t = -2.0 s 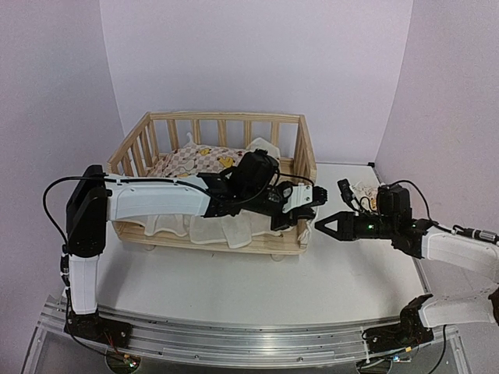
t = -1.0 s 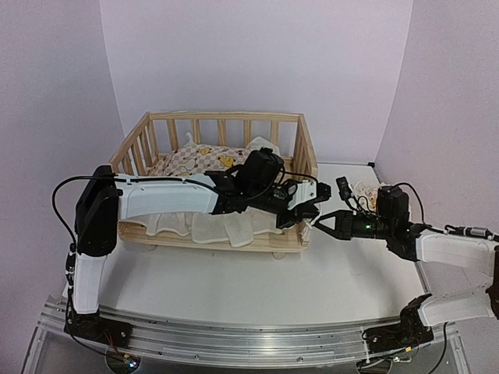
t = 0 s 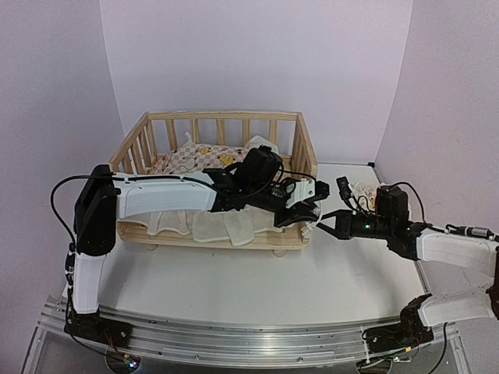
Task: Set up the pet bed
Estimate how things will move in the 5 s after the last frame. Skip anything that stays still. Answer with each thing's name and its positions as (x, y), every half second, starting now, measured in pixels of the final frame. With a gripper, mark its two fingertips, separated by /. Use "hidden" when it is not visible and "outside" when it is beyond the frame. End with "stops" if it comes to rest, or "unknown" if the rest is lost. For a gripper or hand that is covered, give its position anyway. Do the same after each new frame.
robot's left gripper: (315, 209)/(315, 218) (306, 187)/(308, 210) (282, 231)/(289, 249) (297, 219)/(307, 235) (308, 224)/(309, 227) (302, 230)/(302, 231) (299, 227)/(299, 227) (283, 222)/(283, 222) (259, 260)/(259, 261) (290, 206)/(296, 221) (290, 213)/(297, 224)
robot's right gripper: (314, 221)/(314, 221) (315, 218)/(315, 218) (315, 214)/(315, 214) (315, 212)/(315, 212) (315, 213)/(315, 213) (327, 203)/(327, 203) (336, 199)/(336, 199) (330, 179)/(330, 179) (325, 193)/(325, 193) (321, 195)/(321, 195) (319, 193)/(319, 193)

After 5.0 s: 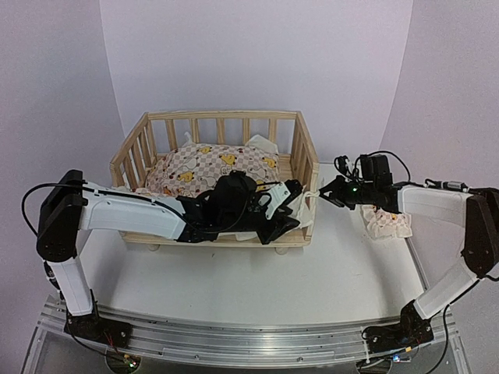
wooden pet bed frame: (214, 182) (214, 182) (214, 182) (214, 182) (213, 182) (212, 183) (212, 183) (205, 193) (197, 203) (196, 207) (199, 208)
duck-print mattress with white ruffle and ties: (216, 187) (216, 187) (215, 188) (215, 188) (214, 189) (214, 189) (214, 189) (205, 199) (195, 210) (193, 213) (194, 214)
robot's left gripper: (290, 213)/(297, 224) (294, 219)/(298, 225) (295, 237)/(295, 237) (286, 242)/(286, 242) (283, 239)/(283, 239) (275, 247)/(275, 262) (249, 177)/(256, 202) (146, 113)/(167, 126) (112, 125)/(135, 133) (119, 143)/(132, 148) (125, 145)/(128, 146)
robot's right gripper: (319, 193)/(319, 193) (318, 193)/(318, 193) (321, 192)/(321, 192) (320, 192)/(320, 192) (319, 180)/(319, 180) (328, 195)/(335, 203) (323, 138)/(336, 150) (304, 151)/(311, 156) (284, 191)/(303, 195) (308, 155)/(336, 159) (297, 142)/(322, 138)

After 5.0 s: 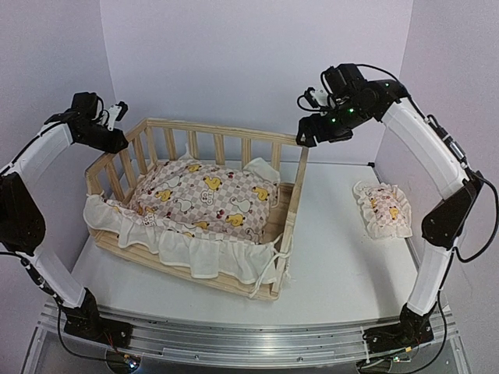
wooden pet bed frame: (196, 208) (236, 212) (253, 214) (260, 214) (255, 208) (239, 196) (222, 184) (215, 179) (213, 179) stops
duck-print mattress with white ruffle and ties: (193, 213) (221, 223) (234, 223) (239, 222) (235, 215) (225, 199) (216, 184) (211, 178) (209, 178) stops
robot's left gripper: (125, 145)/(128, 146) (181, 125)/(184, 128) (205, 97)/(217, 113) (165, 152)/(172, 173) (165, 204)/(169, 219) (169, 176)/(174, 189) (178, 138)/(184, 150) (190, 124)/(194, 138) (200, 143)/(200, 164) (194, 209)/(192, 234) (197, 211)/(196, 234)
robot's right gripper: (297, 142)/(322, 138) (301, 150)/(325, 145) (308, 156)/(328, 152) (316, 162)/(323, 160) (325, 167)/(333, 168) (332, 171)/(340, 174) (289, 158)/(296, 162) (248, 158)/(273, 164) (287, 182)/(297, 187) (264, 204)/(271, 210) (250, 207)/(251, 207)

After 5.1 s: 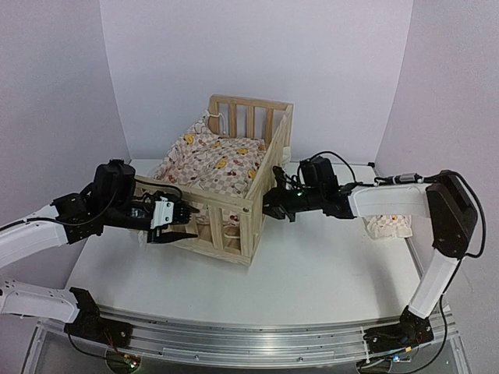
robot's left gripper: (197, 212)/(196, 235) (200, 205)/(200, 228) (220, 106)/(230, 123) (255, 172)/(260, 194) (243, 199)/(246, 218) (244, 209)/(244, 209) (233, 192)/(233, 192) (239, 206)/(239, 206) (248, 213)/(248, 213) (250, 214)/(250, 215) (256, 203)/(256, 203)
robot's right gripper: (252, 207)/(254, 209) (277, 220)/(285, 223) (274, 235)/(283, 238) (281, 227)/(291, 231) (282, 228)/(293, 233) (282, 230)/(292, 234) (271, 235)/(276, 237) (266, 249)/(273, 244) (257, 249)/(264, 245) (255, 247)/(263, 244) (290, 225)/(297, 223)

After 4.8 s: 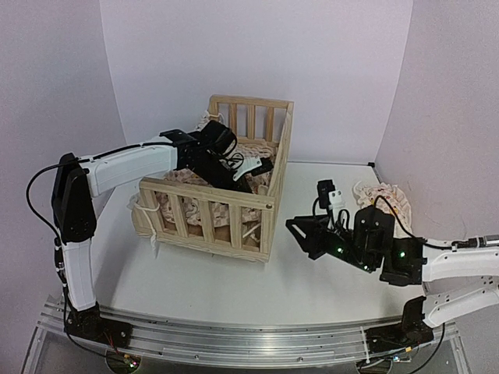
robot's right gripper: (287, 223)/(294, 221) (276, 237)/(284, 234) (266, 236)/(273, 234) (272, 242)/(279, 236) (264, 235)/(271, 229) (278, 222)/(279, 222) (288, 217)/(289, 216) (297, 245)/(309, 242) (279, 241)/(288, 243) (267, 242)/(275, 246) (266, 241)/(266, 241)

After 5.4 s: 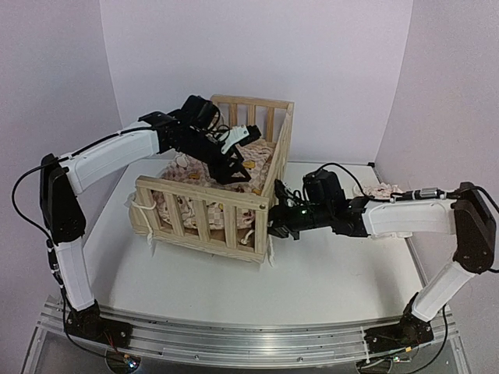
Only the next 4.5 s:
wooden pet bed frame: (213, 180) (212, 180) (209, 181) (205, 182) stops
duck-print mattress with white ruffle and ties: (210, 182) (208, 182) (204, 183) (199, 183) (196, 184) stops
robot's left gripper: (242, 162)/(249, 180) (199, 140)/(204, 164) (217, 251)/(218, 269) (214, 236)/(219, 248) (212, 241)/(218, 252) (214, 243)/(216, 248) (211, 246)/(211, 247) (200, 282)/(200, 282) (211, 296)/(211, 297) (211, 294)/(211, 294)
robot's right gripper: (253, 227)/(253, 227) (248, 232)/(248, 232) (239, 234)/(239, 234) (229, 237)/(229, 238) (224, 239)/(224, 239) (222, 238)/(222, 238) (221, 237)/(223, 240) (235, 240)/(242, 246) (262, 270)/(273, 267) (245, 276)/(257, 263)

